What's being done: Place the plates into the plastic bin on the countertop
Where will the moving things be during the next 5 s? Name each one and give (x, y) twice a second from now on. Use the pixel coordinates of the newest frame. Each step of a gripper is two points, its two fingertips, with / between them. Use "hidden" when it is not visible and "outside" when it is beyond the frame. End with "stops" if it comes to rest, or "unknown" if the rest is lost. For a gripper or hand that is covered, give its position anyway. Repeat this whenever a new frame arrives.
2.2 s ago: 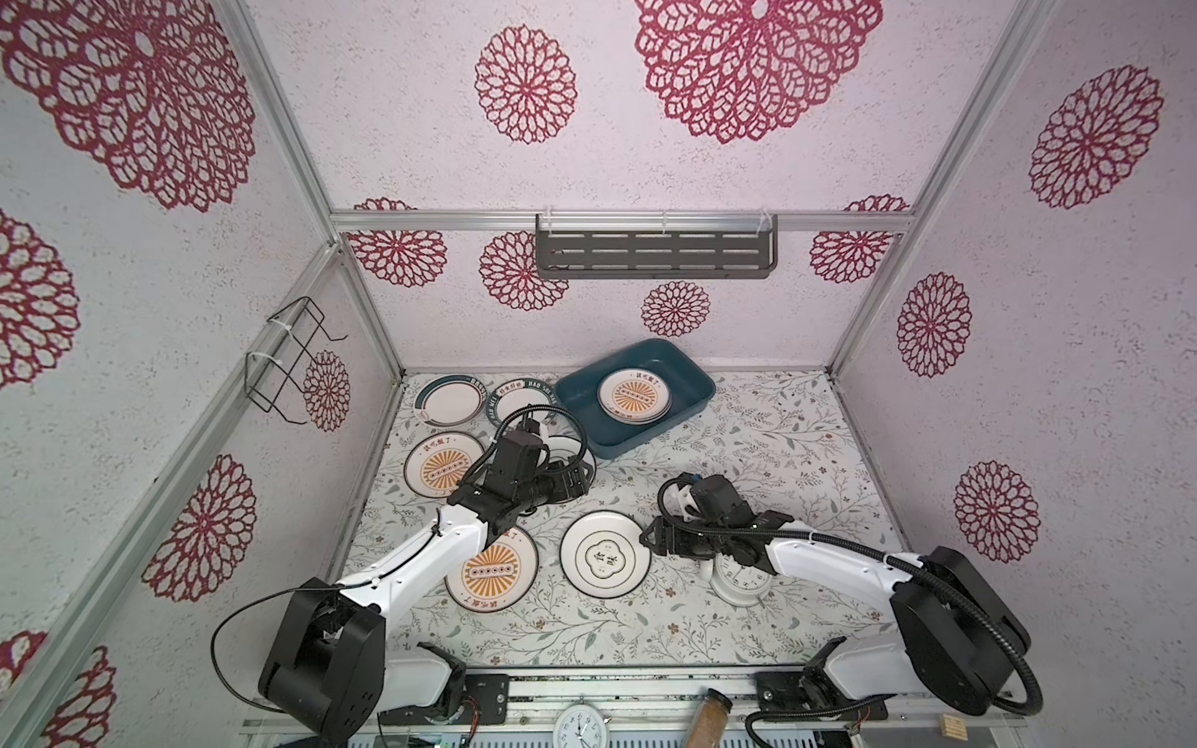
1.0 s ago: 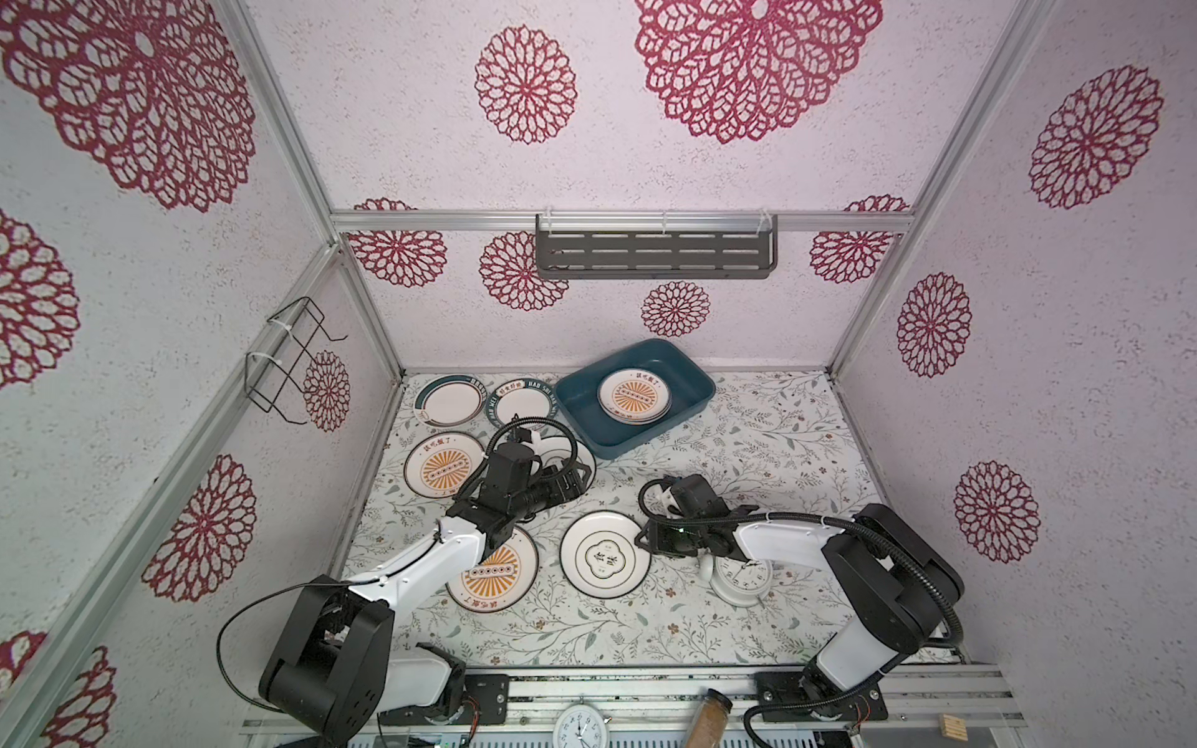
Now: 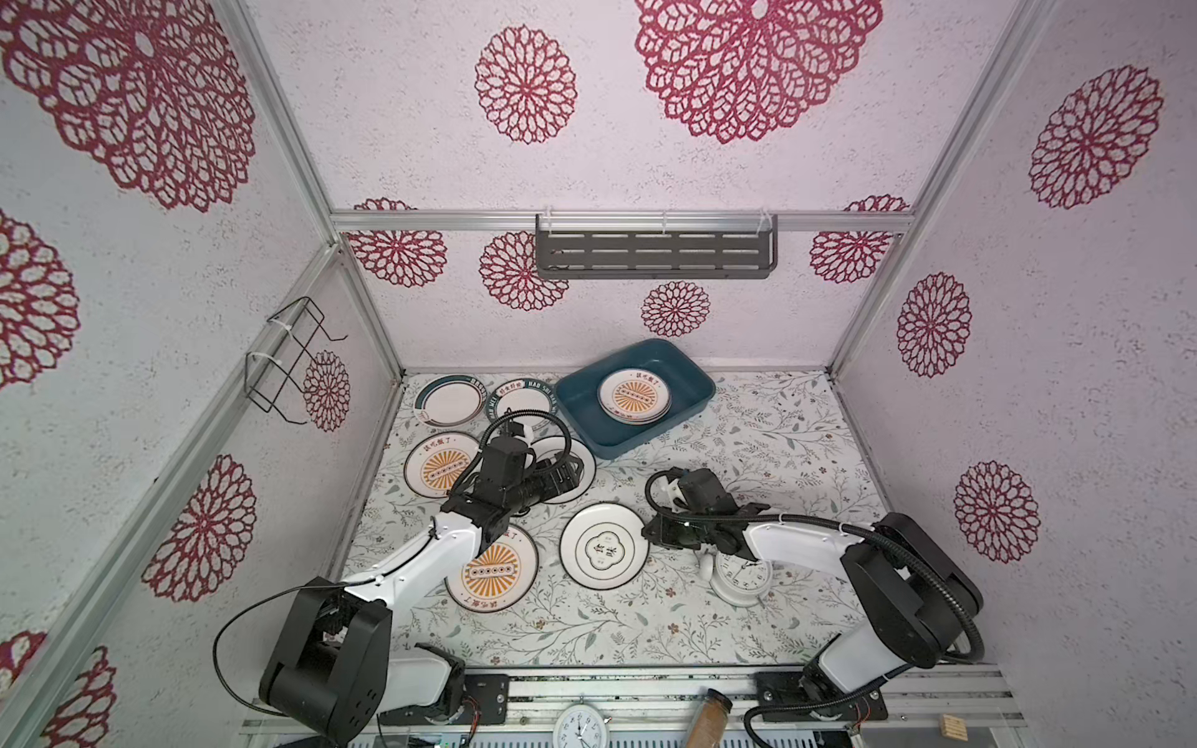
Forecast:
white plate with dark rim: (604, 546) (659, 496) (671, 456) (664, 432) (662, 430) (660, 428) (650, 415) (640, 402) (633, 391) stops
robot's left gripper: (547, 480)/(582, 464) (560, 461)/(594, 446) (597, 450)/(626, 438) (612, 445)/(632, 435) (624, 435)/(626, 434) (622, 435)/(624, 434) (604, 389)/(606, 387) (607, 387)/(610, 384) (608, 396)/(612, 393) (608, 399)/(620, 386) (605, 404)/(624, 389)
robot's right gripper: (643, 533)/(646, 533) (703, 493)/(705, 494) (716, 454)/(717, 456) (706, 427)/(707, 429) (703, 426)/(706, 428) (695, 421)/(719, 435) (715, 422)/(746, 434) (725, 428)/(759, 440) stops

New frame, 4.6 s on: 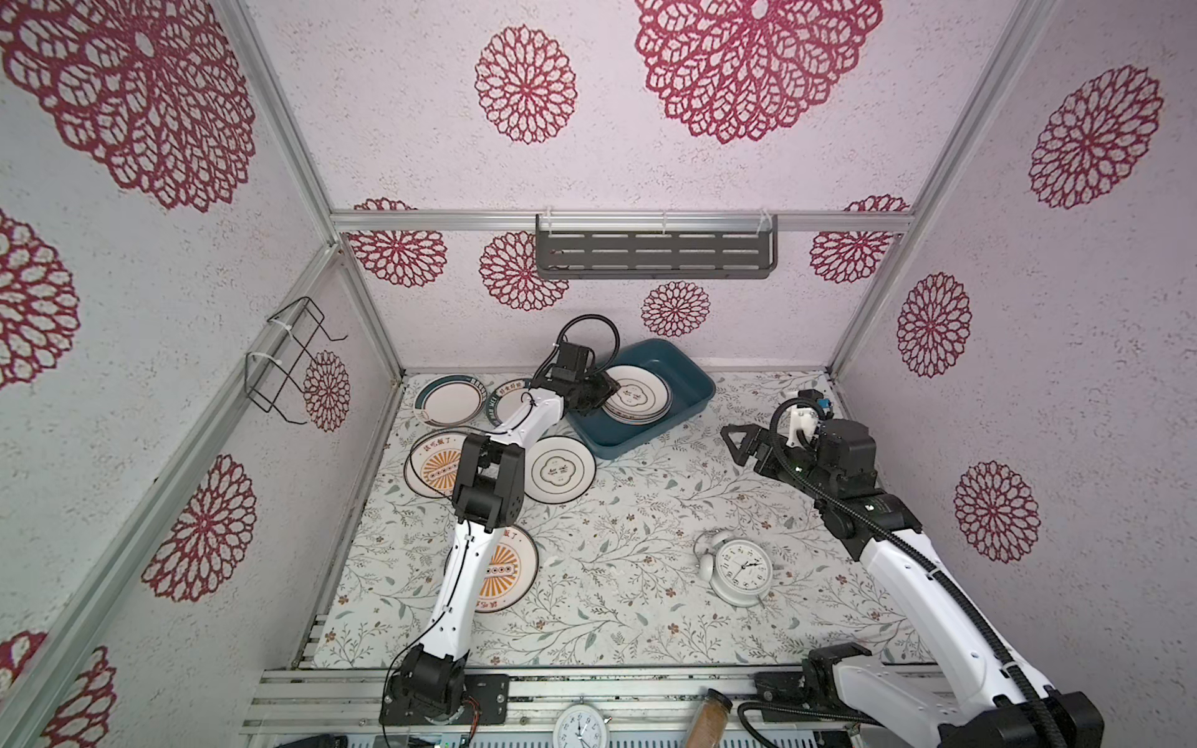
orange sunburst plate: (492, 567) (492, 567) (492, 567) (492, 567) (492, 567) (492, 567) (492, 567) (499, 562) (530, 551) (547, 546) (561, 546)
robot's left gripper: (608, 398)/(621, 385) (602, 407)/(623, 393) (596, 408)/(624, 394) (562, 375)/(601, 359) (494, 450)/(533, 426) (432, 545)/(467, 506) (428, 592)/(456, 547) (456, 578)/(483, 538) (490, 564)/(515, 534) (507, 553)/(522, 536) (521, 553)/(535, 540)
robot's right gripper: (723, 430)/(757, 444) (720, 428)/(753, 442) (719, 429)/(752, 443) (713, 429)/(744, 443) (670, 444)/(702, 454) (604, 465)/(638, 468) (582, 487)/(615, 486) (579, 490)/(611, 490) (577, 492)/(607, 492) (577, 497)/(607, 498) (580, 505)/(611, 505)

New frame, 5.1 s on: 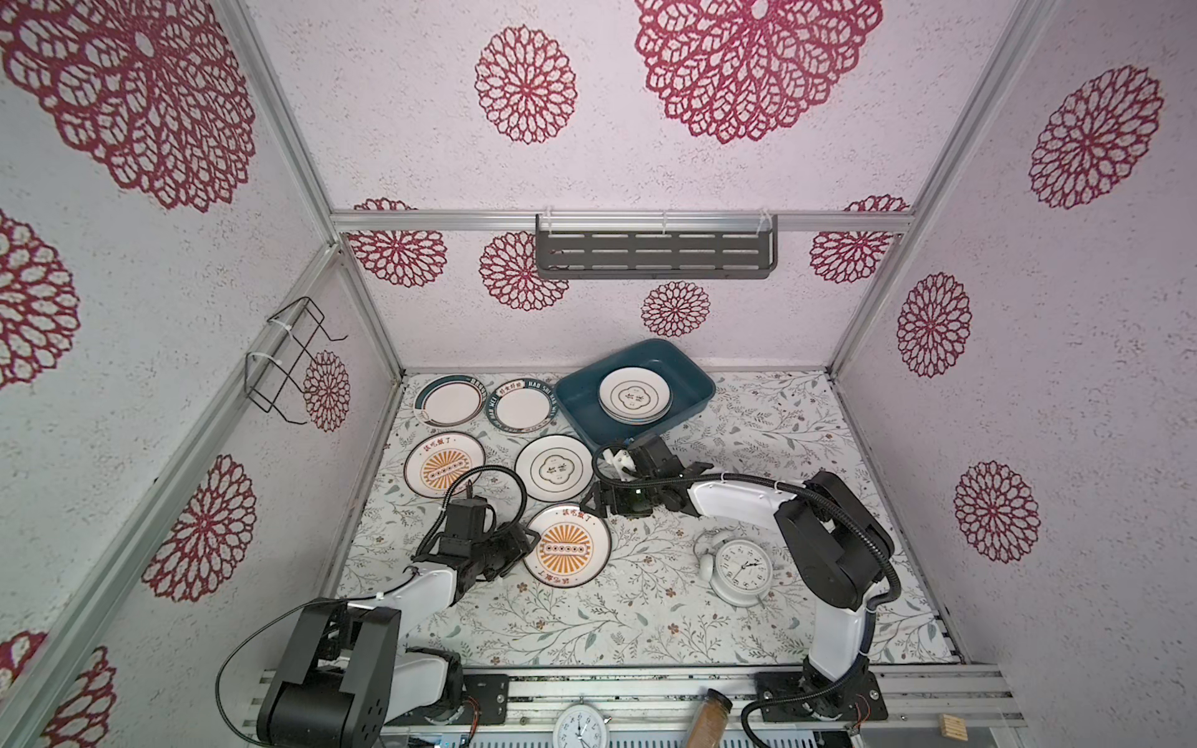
orange sunburst plate: (565, 546) (585, 540) (590, 536) (586, 522) (590, 478) (603, 436) (617, 398) (628, 380) (632, 381) (634, 388) (634, 392)
robot's left gripper: (526, 553)/(540, 539) (548, 550)/(555, 543) (557, 543)/(559, 541) (552, 522)/(554, 520) (554, 474)/(556, 473) (567, 439)/(569, 438) (587, 391)/(589, 390) (599, 380)/(601, 378) (605, 385)/(606, 383) (611, 394)/(613, 392) (607, 399)/(621, 383)
robot's right gripper: (581, 506)/(611, 507) (588, 516)/(619, 517) (592, 513)/(625, 514) (599, 475)/(636, 473) (647, 425)/(687, 425) (673, 425)/(714, 428) (696, 426)/(740, 432) (711, 438)/(756, 447) stops

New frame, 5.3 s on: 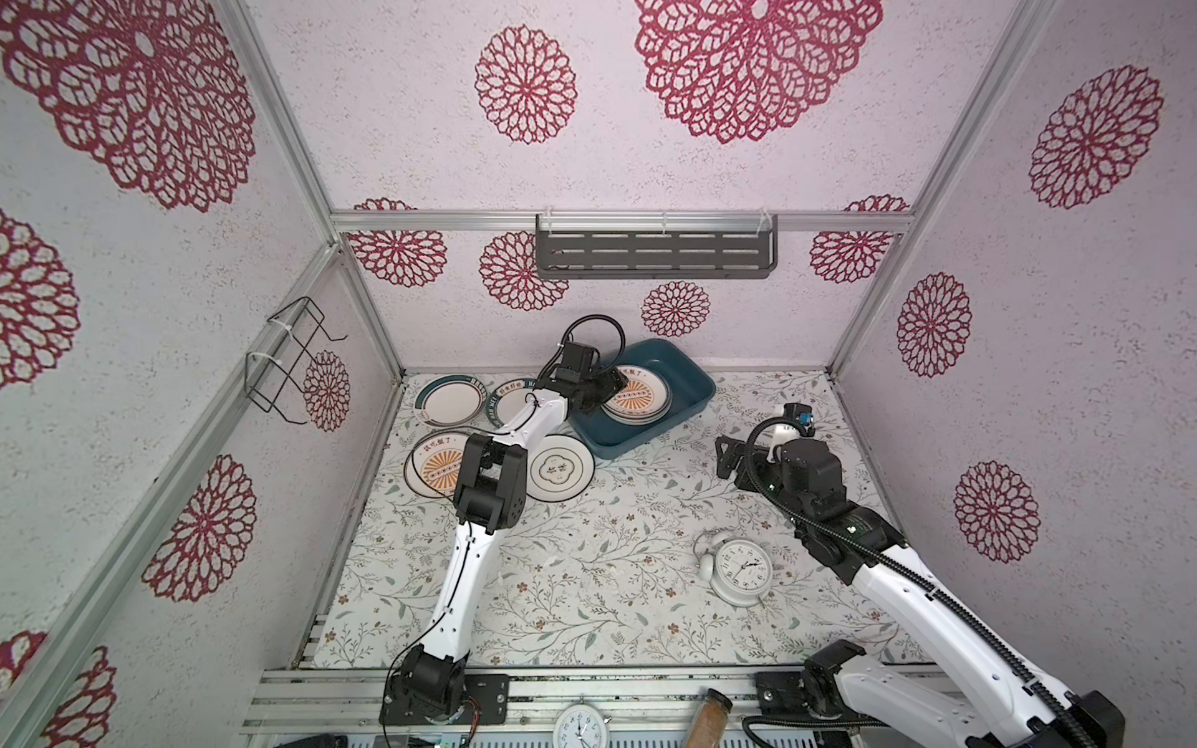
white plate with dark rim: (556, 469) (556, 469) (556, 469) (556, 469) (556, 469) (556, 469) (555, 469) (547, 465) (531, 458) (524, 447) (537, 417)
robot's left gripper: (602, 399)/(626, 379) (577, 400)/(613, 384) (545, 383)/(585, 368) (495, 458)/(528, 433) (504, 503)/(530, 473) (517, 495)/(535, 470) (524, 487)/(526, 482) (520, 486)/(521, 484) (498, 475)/(500, 473) (488, 464)/(490, 462) (504, 430)/(506, 428)
robot's right gripper: (718, 441)/(765, 452) (718, 441)/(765, 451) (705, 441)/(750, 450) (688, 436)/(732, 444) (675, 434)/(717, 440) (679, 435)/(722, 442) stops

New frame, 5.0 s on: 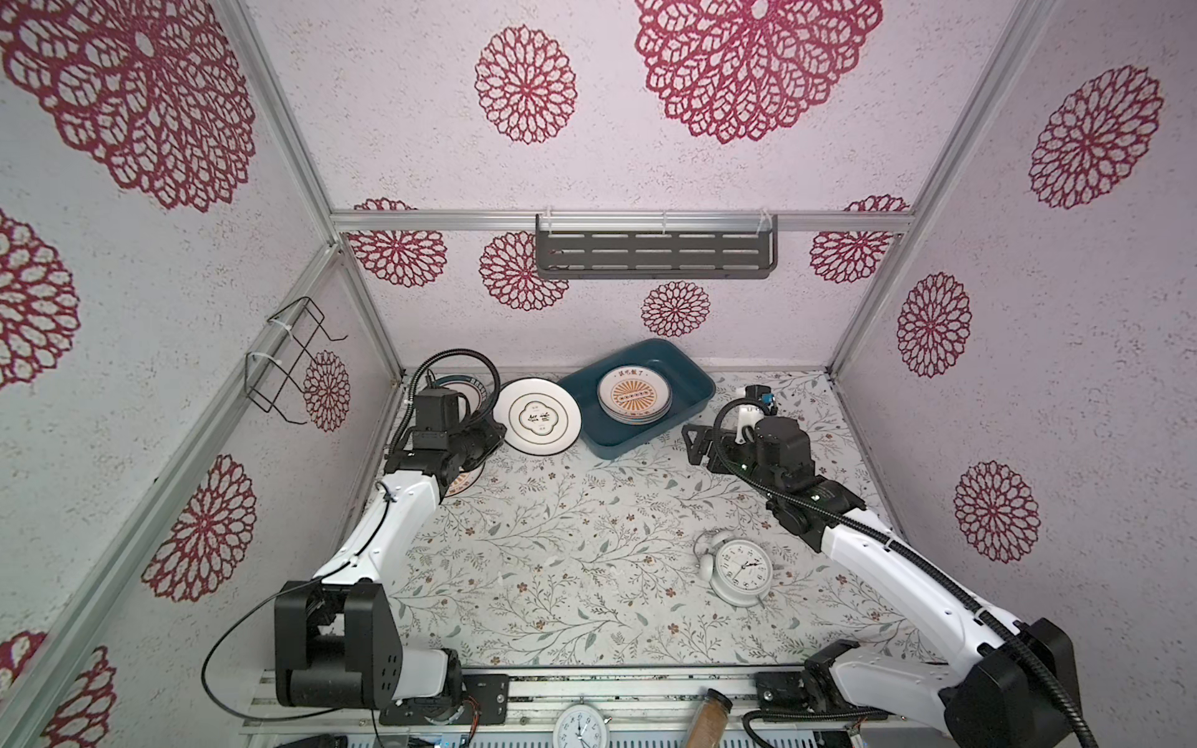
white plate with dark rim: (537, 417) (572, 393) (604, 383) (624, 378) (630, 378) (632, 381) stops
robot's left gripper: (504, 430)/(506, 428) (541, 404)/(543, 402) (575, 386)/(577, 384) (599, 383)/(600, 381) (602, 388)/(604, 386) (607, 390)/(608, 389) (608, 389)/(615, 382) (596, 400)/(616, 382) (575, 388)/(604, 367) (460, 426)/(489, 392) (408, 507)/(424, 463)
robot's right gripper: (684, 429)/(727, 434) (694, 437)/(737, 442) (707, 441)/(752, 449) (709, 441)/(754, 451) (705, 437)/(746, 448) (698, 419)/(737, 431) (699, 413)/(736, 424) (700, 414)/(737, 426) (701, 412)/(735, 425) (650, 413)/(683, 417) (574, 431)/(603, 426)

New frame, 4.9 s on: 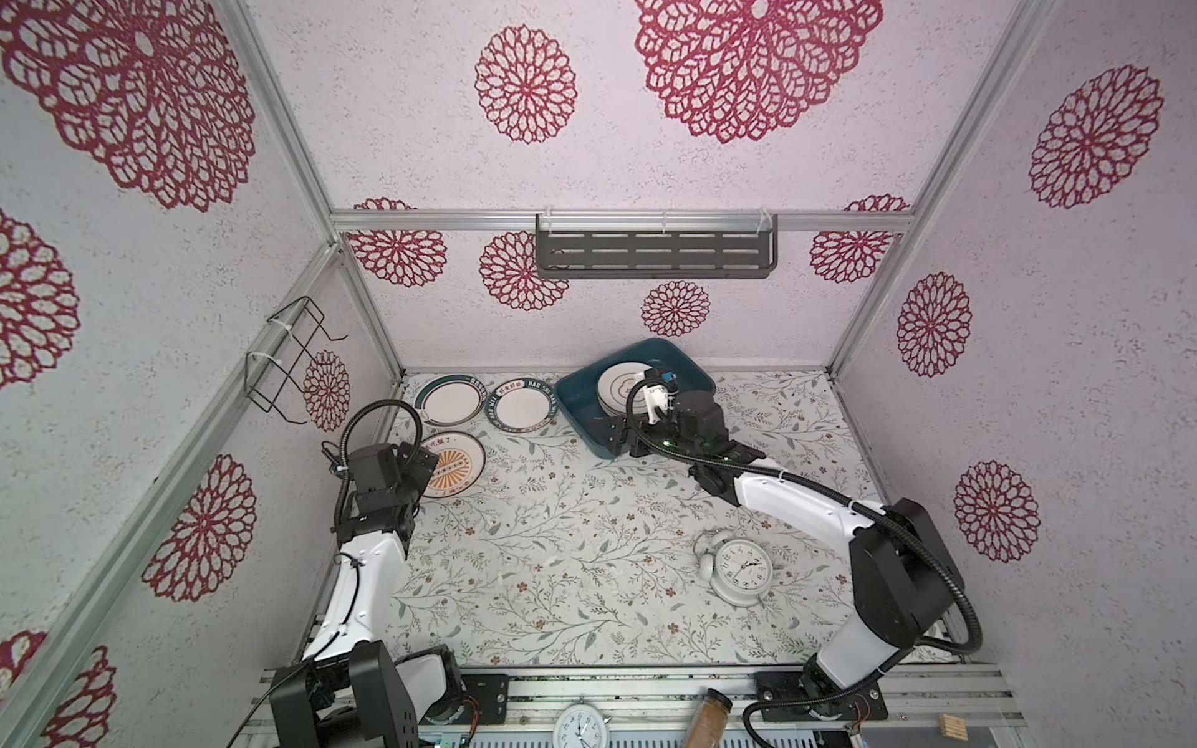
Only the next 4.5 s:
orange sunburst plate: (445, 464) (445, 464) (445, 464) (445, 464) (449, 462) (454, 467) (505, 429) (559, 387) (606, 381) (646, 378)
robot's left gripper: (408, 492)/(426, 450) (421, 524)/(430, 481) (431, 513)/(436, 477) (435, 499)/(436, 481) (436, 495)/(436, 493) (440, 500)/(441, 497) (453, 440)/(454, 438) (533, 410)/(534, 408) (601, 394)/(603, 392) (617, 396)/(618, 395)
robot's right gripper: (589, 426)/(619, 422) (542, 453)/(568, 444) (553, 457)/(584, 445) (577, 431)/(613, 420) (584, 440)/(621, 430) (599, 431)/(636, 423) (647, 417)/(683, 420) (656, 405)/(684, 414) (664, 404)/(686, 419) (672, 396)/(684, 409)

